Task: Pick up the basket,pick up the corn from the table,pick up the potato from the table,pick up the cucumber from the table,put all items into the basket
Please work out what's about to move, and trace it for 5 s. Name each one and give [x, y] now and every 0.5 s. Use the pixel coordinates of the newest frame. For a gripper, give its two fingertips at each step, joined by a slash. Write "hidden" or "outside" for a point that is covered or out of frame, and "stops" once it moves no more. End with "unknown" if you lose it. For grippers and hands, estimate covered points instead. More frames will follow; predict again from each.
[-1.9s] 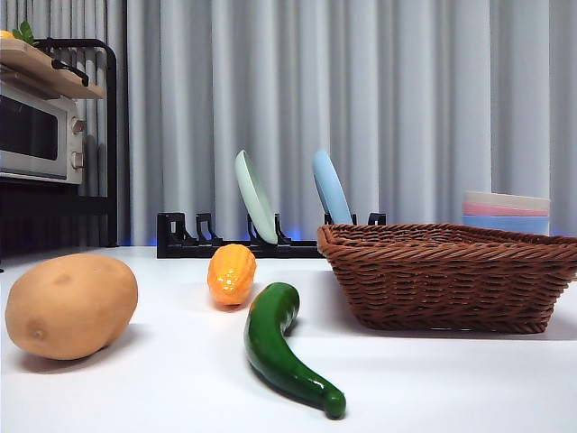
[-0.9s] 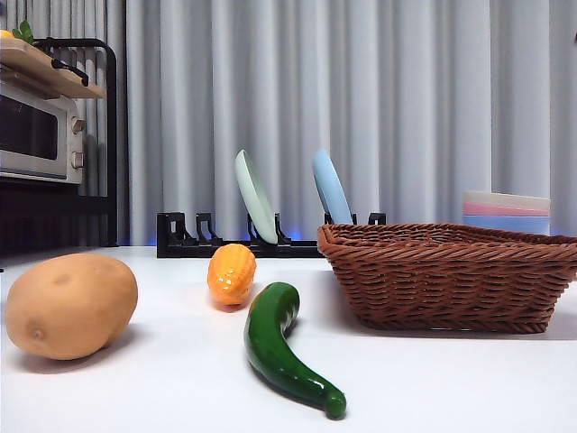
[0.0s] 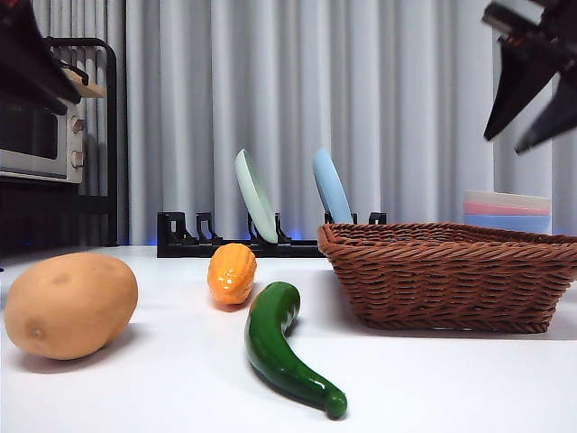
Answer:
brown wicker basket: [450, 277] [450, 277] [452, 252] [463, 149] [465, 122] [463, 130] [376, 172] [365, 168] [408, 170] [415, 170] [416, 171]
orange-yellow corn: [232, 274] [232, 274] [232, 274] [232, 274] [232, 274] [225, 185] [322, 79] [353, 146] [399, 153] [404, 153] [406, 155]
left gripper: [65, 112]/[79, 99] [70, 122]/[111, 86] [104, 140]/[152, 103] [176, 224]/[235, 196] [197, 279]/[259, 267] [195, 177]/[251, 178] [295, 86]/[349, 69] [314, 140]/[379, 112] outside [0, 178]/[102, 197] [19, 281]/[153, 299]
right gripper: [487, 139]/[518, 151] [479, 229]/[522, 235] [480, 226]/[499, 231] [498, 123]/[509, 129] [505, 96]/[516, 102] [500, 105]/[511, 110] [405, 142]/[417, 148] [400, 138]/[411, 144] [440, 145]/[451, 151] [444, 146]/[454, 152] [444, 148]/[455, 153]

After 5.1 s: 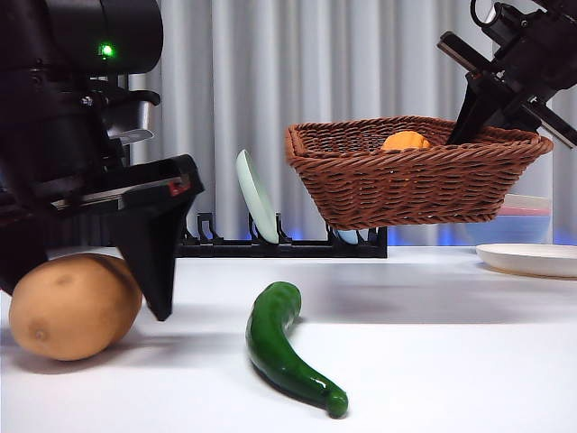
brown wicker basket: [417, 171] [412, 178] [328, 176] [330, 178] [360, 169] [427, 171] [427, 172] [427, 173] [393, 176] [339, 177] [326, 182]
orange-yellow corn: [407, 155] [401, 159] [317, 152] [318, 154] [350, 151] [417, 156] [416, 156] [416, 157] [382, 157] [329, 153] [337, 157]
tan potato: [75, 307] [144, 111] [253, 40] [248, 137] [284, 139] [358, 152] [357, 152] [357, 152] [319, 151] [257, 146] [242, 150]
green cucumber: [283, 350] [283, 350] [283, 350] [283, 350] [283, 350] [283, 350] [269, 339] [200, 284] hidden [293, 85] [303, 138]
left gripper: [23, 302]/[163, 319] [75, 111]/[213, 102] [219, 49]/[299, 34] [215, 119]/[288, 110] [198, 35]/[277, 3] [159, 125]/[265, 83] [217, 305]/[322, 296] [205, 272]/[262, 278] outside [274, 84]/[308, 85] [255, 113]/[322, 89]
right gripper: [444, 148]/[455, 153] [441, 149]/[452, 154] [363, 139]/[376, 144] [364, 140]/[376, 145] [389, 143]/[401, 149] [454, 150]/[464, 156] [453, 150]/[464, 155] [455, 150]/[465, 155] [423, 146]/[434, 151] [373, 139]/[385, 145] [363, 140]/[376, 145]

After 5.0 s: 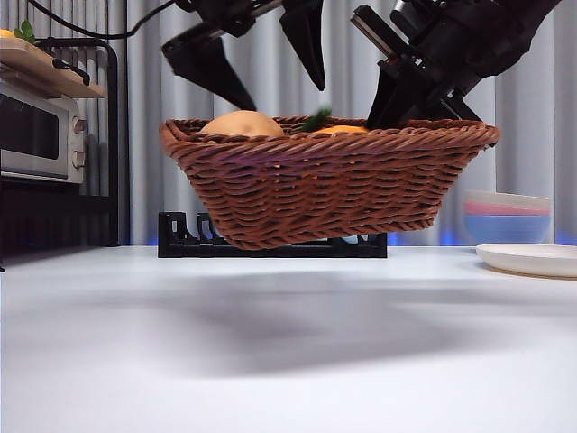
brown wicker basket: [327, 180] [289, 231] [292, 277] stops
orange-yellow corn: [337, 154] [323, 217] hidden hidden hidden hidden hidden hidden hidden hidden hidden
tan potato: [242, 147] [243, 208] [249, 253] stops
green cucumber: [304, 135] [292, 210] [299, 255] stops
left gripper: [255, 113]/[322, 89] outside outside outside outside [15, 70]/[22, 63] [16, 74]/[22, 68] outside outside outside outside
right gripper: [363, 137]/[376, 143] [353, 196]/[366, 203] [340, 195]/[399, 225] [403, 50]/[462, 86] outside outside outside outside outside outside outside

